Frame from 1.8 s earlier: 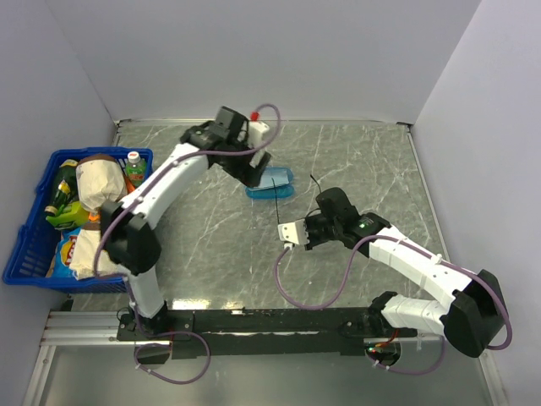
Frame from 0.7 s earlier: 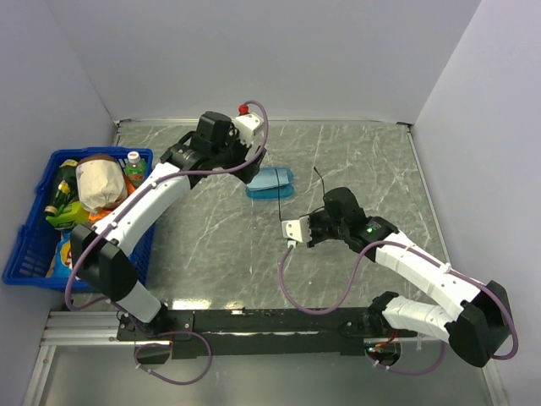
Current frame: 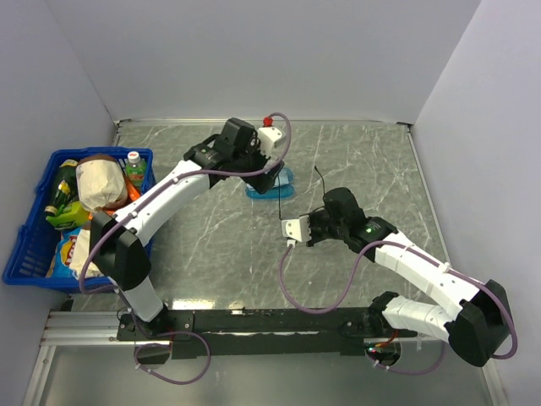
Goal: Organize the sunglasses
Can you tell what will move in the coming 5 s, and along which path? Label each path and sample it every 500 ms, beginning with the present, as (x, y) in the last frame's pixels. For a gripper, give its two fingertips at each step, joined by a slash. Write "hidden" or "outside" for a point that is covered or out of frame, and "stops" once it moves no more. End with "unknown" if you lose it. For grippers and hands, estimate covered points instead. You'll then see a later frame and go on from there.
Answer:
robot's left gripper: (254, 166)/(273, 185) (260, 173)/(278, 193) (265, 178)/(283, 198) (259, 169)/(279, 189) (248, 160)/(269, 179) (263, 172)/(275, 186) (270, 183)/(274, 187) (278, 187)/(280, 190) (283, 194)/(285, 197) (283, 198)/(285, 201) (284, 201)/(286, 203)

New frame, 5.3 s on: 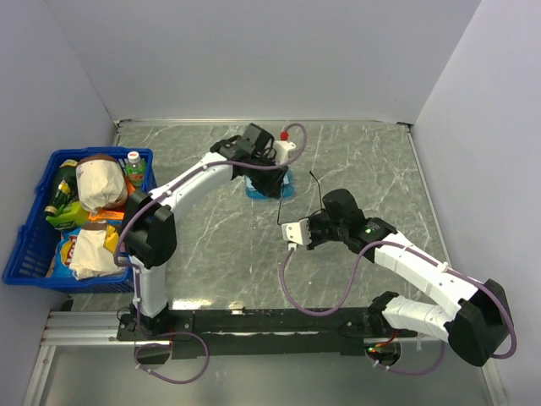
thin black-framed sunglasses: (299, 208) (299, 208) (299, 209) (299, 210) (300, 211) (300, 212) (301, 214) (300, 218) (301, 235) (298, 244) (295, 242)
robot's left gripper: (276, 194)/(279, 197) (261, 175)/(265, 178) (268, 179)/(270, 181) (279, 191)/(279, 191) (282, 197)/(282, 197) (288, 204)/(288, 204) (293, 210)/(293, 210) (287, 200)/(288, 201) (262, 173)/(278, 187) (262, 181)/(281, 195) (276, 191)/(288, 203)
robot's right gripper: (300, 226)/(300, 226) (301, 225)/(301, 225) (301, 226)/(301, 226) (301, 227)/(301, 227) (300, 228)/(300, 228) (299, 229)/(299, 229) (300, 229)/(300, 229) (299, 231)/(299, 231) (301, 252)/(301, 252) (296, 262)/(296, 262) (295, 257)/(295, 257)

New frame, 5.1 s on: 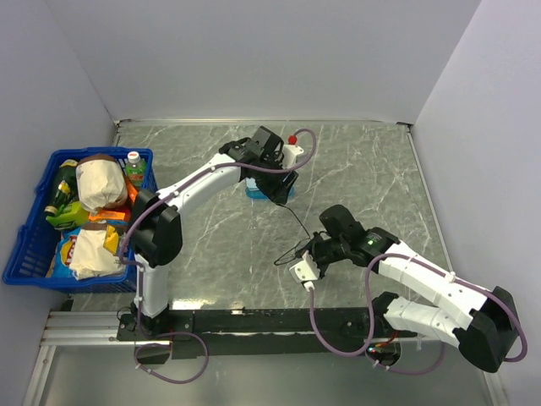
thin black-framed sunglasses: (295, 241) (293, 236) (292, 233) (291, 231) (293, 230) (293, 227) (293, 225) (294, 223) (295, 222) (296, 217) (298, 213)
robot's left gripper: (277, 194)/(286, 203) (281, 199)/(284, 202) (284, 205)/(285, 205) (284, 208)/(285, 208) (286, 210)/(286, 210) (290, 214)/(290, 214) (290, 214)/(290, 214) (291, 215)/(291, 215) (286, 207)/(291, 215) (253, 175)/(271, 188) (245, 168)/(264, 180)
robot's right gripper: (295, 255)/(295, 255) (294, 250)/(294, 250) (293, 243)/(293, 243) (293, 242)/(293, 242) (294, 239)/(294, 239) (295, 235)/(295, 235) (295, 233)/(295, 233) (295, 229)/(295, 229) (295, 229)/(295, 229) (295, 230)/(295, 230) (297, 219)/(297, 219)

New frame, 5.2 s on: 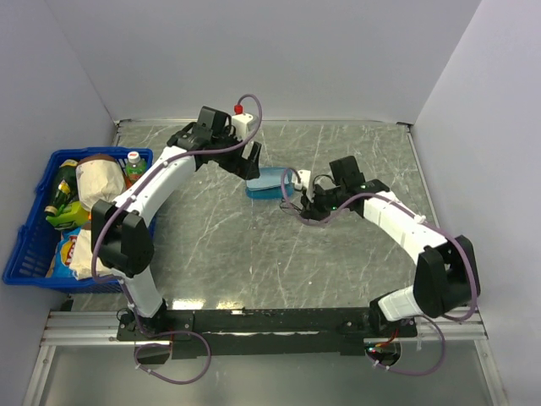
thin black-framed sunglasses: (298, 211) (311, 213) (320, 211) (328, 208) (334, 210) (331, 215) (323, 218) (318, 220) (312, 221) (305, 221) (297, 220)
robot's left gripper: (239, 164)/(259, 175) (239, 164)/(260, 175) (240, 165)/(260, 176) (242, 167)/(262, 178) (244, 169)/(264, 180) (246, 172)/(266, 183) (247, 172)/(267, 184) (248, 173)/(267, 184) (245, 171)/(265, 183) (233, 165)/(254, 174) (230, 162)/(252, 170)
robot's right gripper: (300, 216)/(300, 216) (310, 213)/(310, 213) (318, 211)/(318, 211) (326, 207)/(326, 207) (332, 208)/(332, 208) (333, 211)/(335, 211) (343, 212)/(345, 212) (336, 218)/(337, 218) (322, 228)/(323, 228) (312, 233)/(313, 232) (296, 235)/(298, 233)

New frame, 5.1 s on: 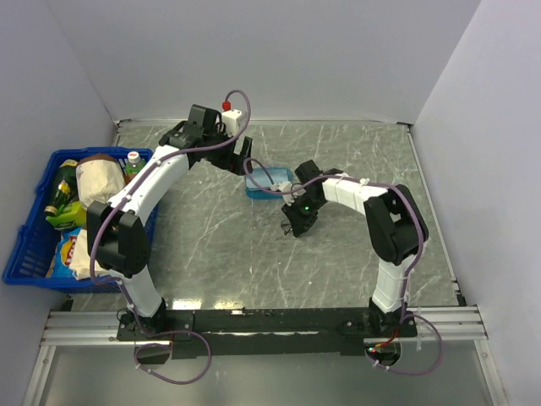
thin black-framed sunglasses: (296, 220) (296, 219) (296, 218) (295, 217) (297, 216) (297, 216) (296, 215) (296, 215) (294, 212) (290, 203) (277, 178)
robot's left gripper: (230, 162)/(252, 170) (220, 157)/(242, 165) (213, 171)/(234, 181) (207, 179)/(228, 189) (211, 185)/(230, 194) (212, 187)/(230, 195) (214, 191)/(231, 198) stops
robot's right gripper: (295, 235)/(297, 233) (308, 234)/(309, 221) (309, 231)/(307, 215) (303, 233)/(301, 224) (302, 228)/(300, 221) (300, 222)/(299, 216) (300, 221)/(298, 216) (299, 218)/(297, 215) (294, 212)/(294, 212) (293, 199)/(293, 199) (282, 174)/(282, 174)

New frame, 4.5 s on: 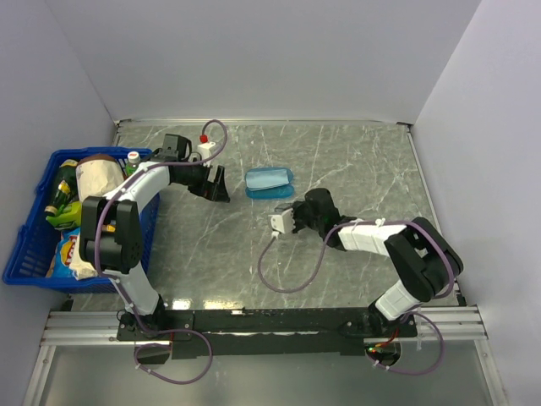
thin black-framed sunglasses: (291, 206) (277, 179) (277, 178) stops
robot's right gripper: (294, 203)/(294, 203) (283, 175)/(283, 175) (275, 171)/(275, 171) (275, 174)/(275, 174) (271, 172)/(271, 172) stops

